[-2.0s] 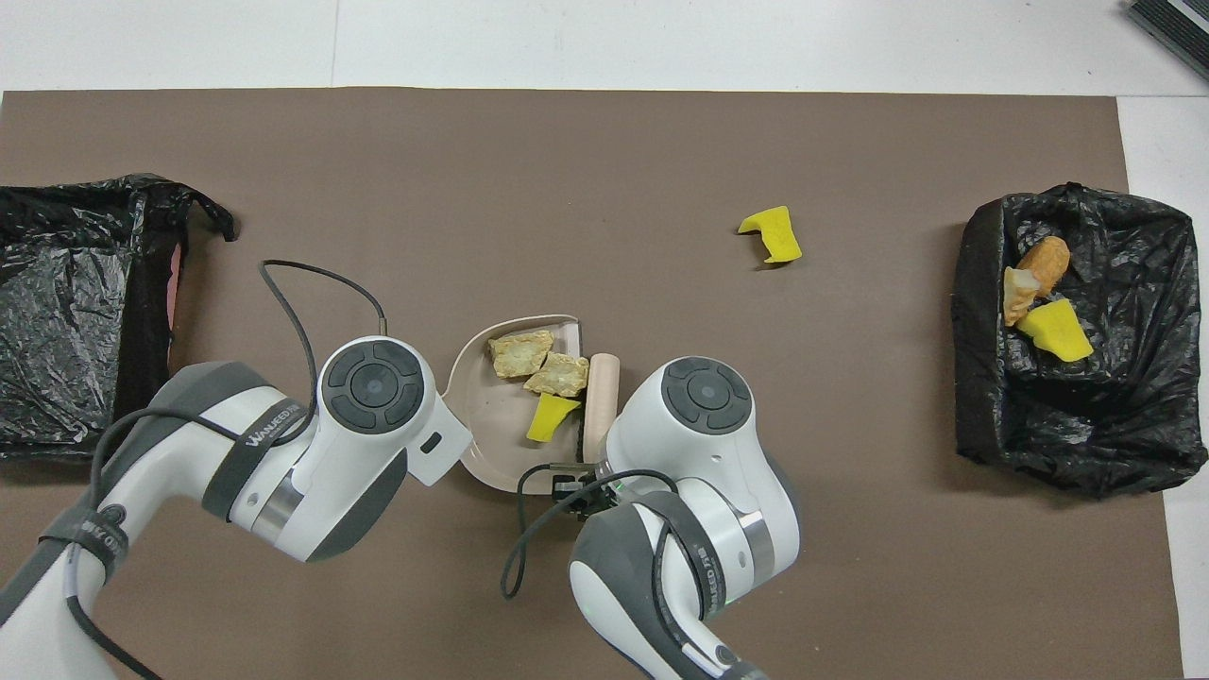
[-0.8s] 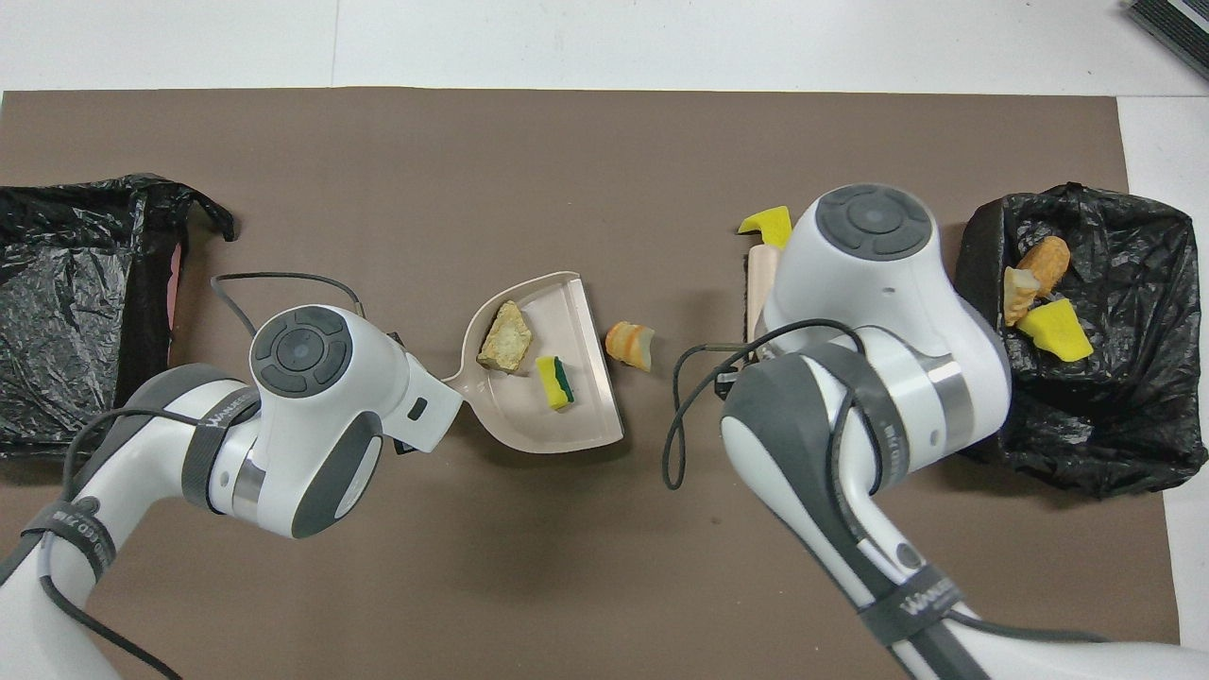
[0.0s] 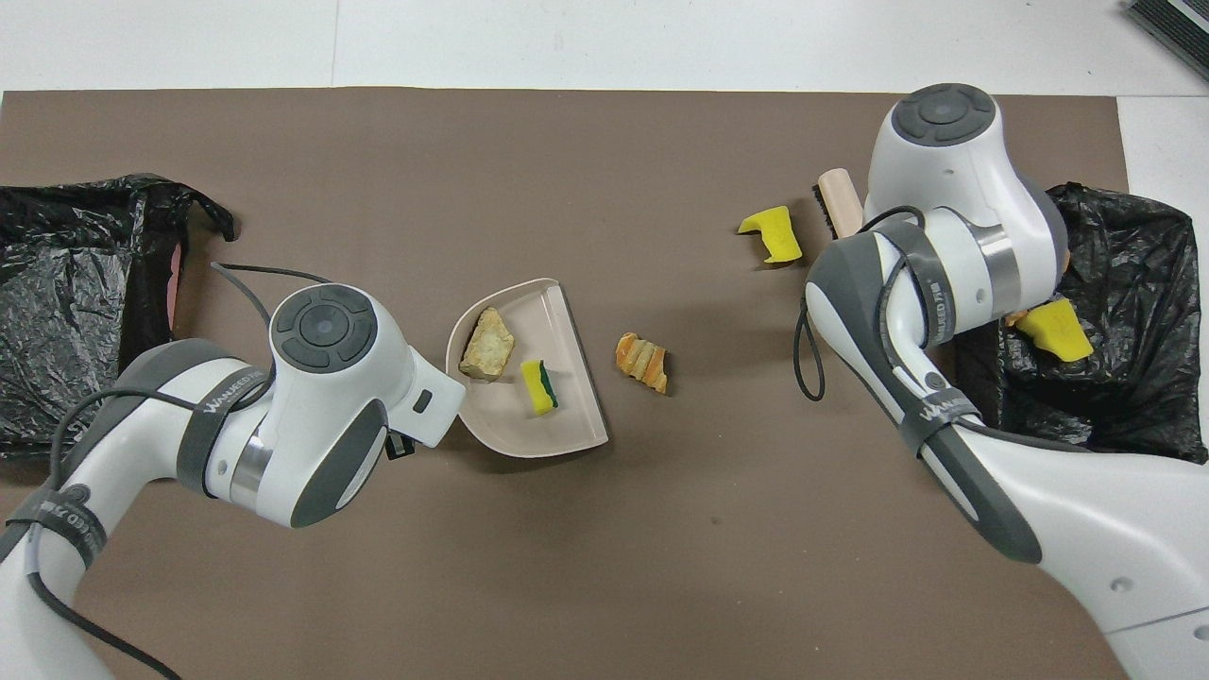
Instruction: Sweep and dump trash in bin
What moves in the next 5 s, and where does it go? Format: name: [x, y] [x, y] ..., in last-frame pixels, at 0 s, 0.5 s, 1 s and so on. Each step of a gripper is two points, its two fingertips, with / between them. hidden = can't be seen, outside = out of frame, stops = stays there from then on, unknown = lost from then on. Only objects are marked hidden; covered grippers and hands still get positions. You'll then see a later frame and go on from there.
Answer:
beige dustpan: [514, 372] [512, 377] [511, 375] [510, 372] [508, 372] [498, 366] [484, 340] [403, 280] [293, 223] [263, 219] [264, 219]
beige hand brush: [869, 281] [838, 283] [747, 334] [651, 390] [581, 421] [573, 404] [650, 366] [693, 401] [662, 460] [612, 543] [614, 561]
pale bread chunk: [486, 346] [487, 349] [487, 346] [488, 344] [489, 344] [489, 336] [469, 313] [377, 258] [259, 204] [233, 196] [234, 196]
golden croissant piece: [642, 361] [642, 361] [638, 361] [612, 370] [544, 399] [532, 397] [526, 385] [443, 327] [329, 270] [301, 268] [304, 268]
yellow and green sponge piece: [538, 387] [538, 392] [538, 390] [533, 388] [511, 391] [494, 385] [480, 362] [392, 309] [276, 256] [246, 250] [249, 251]
yellow sponge piece: [771, 234] [756, 240] [686, 272] [604, 321] [544, 351] [531, 344] [525, 322] [439, 261] [321, 202] [295, 198] [296, 198]
robot's left gripper: [400, 419]/[393, 396] [398, 423]/[392, 399] [400, 418]/[394, 394] [401, 419]/[394, 395] [403, 417]/[397, 394] [399, 407]/[394, 384] [385, 392]/[379, 369] [313, 353]/[303, 329] [150, 302]/[140, 277] [129, 294]/[121, 269] [130, 294]/[121, 269]
robot's right gripper: [893, 311]/[874, 318] [868, 319]/[850, 328] [779, 372]/[761, 379] [671, 438]/[653, 442] [597, 476]/[578, 477] [593, 468]/[573, 469] [664, 426]/[642, 426] [735, 434]/[713, 432] [672, 523]/[650, 523] [629, 607]/[608, 608] [634, 610]/[603, 611]

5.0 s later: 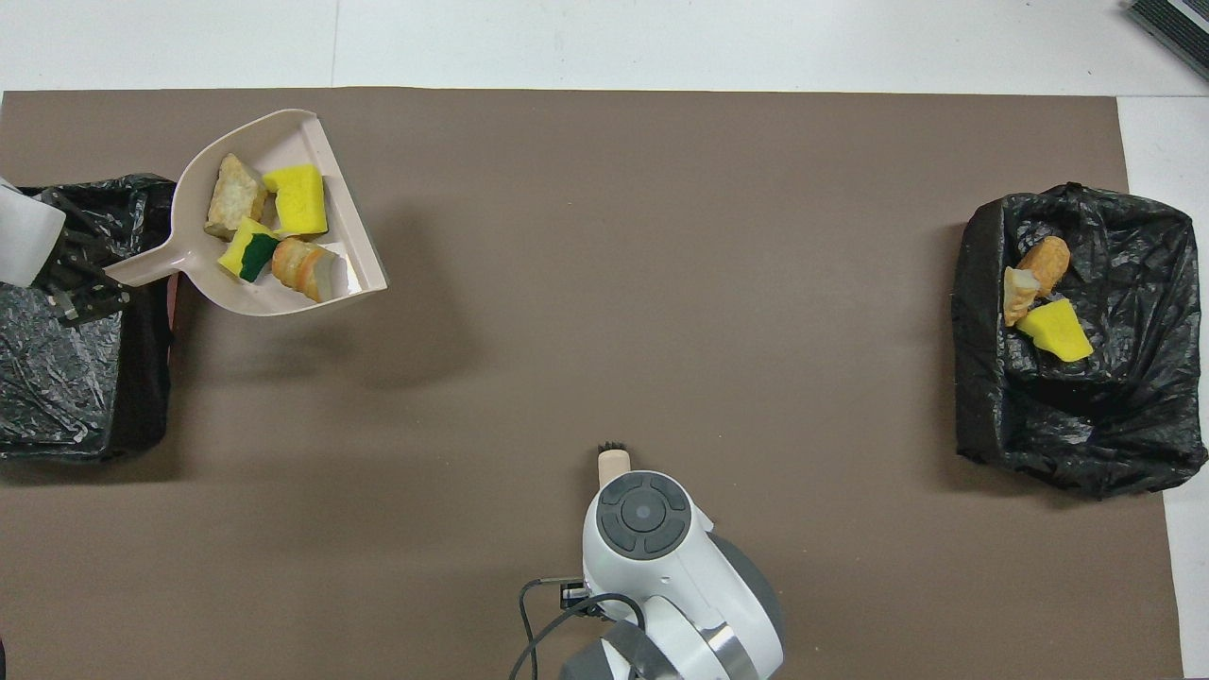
beige dustpan: [265, 219] [262, 219] [259, 219] [249, 219] [182, 216] [71, 250] [8, 261] hidden [0, 261] [82, 234] [223, 213]
pale bread chunk: [234, 196] [231, 196] [229, 196] [218, 196] [152, 195] [51, 207] [22, 222] [48, 230] [49, 229] hidden hidden
golden croissant piece: [304, 268] [300, 268] [297, 268] [289, 268] [226, 263] [106, 297] [50, 314] [66, 305] [76, 297] stops
yellow and green sponge piece: [249, 251] [245, 250] [242, 249] [234, 249] [169, 248] [56, 266] [8, 278] [16, 287] [17, 294] [18, 295] hidden
yellow sponge piece: [297, 198] [294, 198] [291, 198] [281, 198] [216, 195] [111, 231] [73, 256] [97, 252] [104, 242] hidden hidden
robot's left gripper: [130, 294]/[121, 269] [128, 294]/[120, 269] [124, 294]/[115, 269] [119, 294]/[111, 269] [34, 296]/[23, 271] outside outside outside outside outside [120, 303]/[99, 283]
robot's right gripper: [635, 610]/[604, 611] [648, 545]/[570, 547] [786, 414]/[699, 413] [1000, 352]/[908, 338] [1139, 325]/[1040, 314] [1123, 322]/[1025, 314] [1123, 322]/[1025, 314] [1132, 321]/[1033, 312] [1202, 295]/[1088, 288] [1189, 321]/[1074, 316] [1196, 322]/[1081, 316]

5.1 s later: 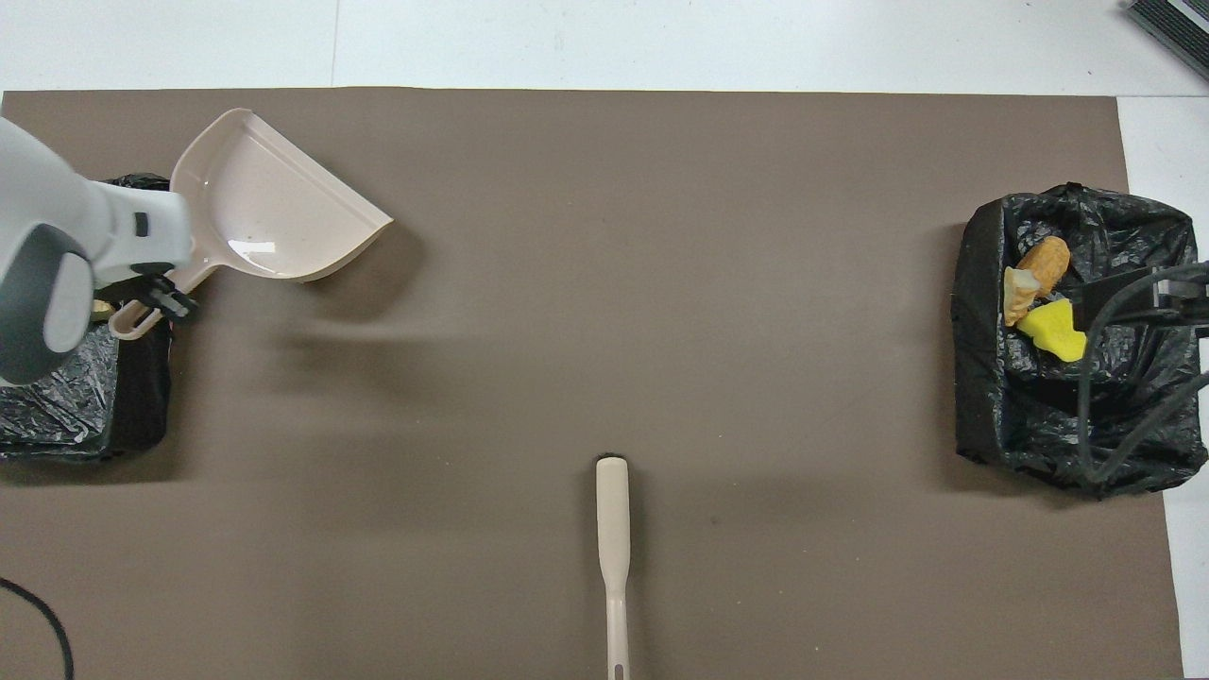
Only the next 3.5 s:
beige dustpan: [261, 210] [465, 234] [604, 249] stops
robot's left gripper: [183, 306]/[160, 290] [434, 335]/[411, 327] [589, 366]/[566, 362] [561, 313]/[491, 313] [425, 275]/[345, 278] [213, 303]/[123, 294] [160, 320]/[58, 307] [158, 320]/[57, 307]

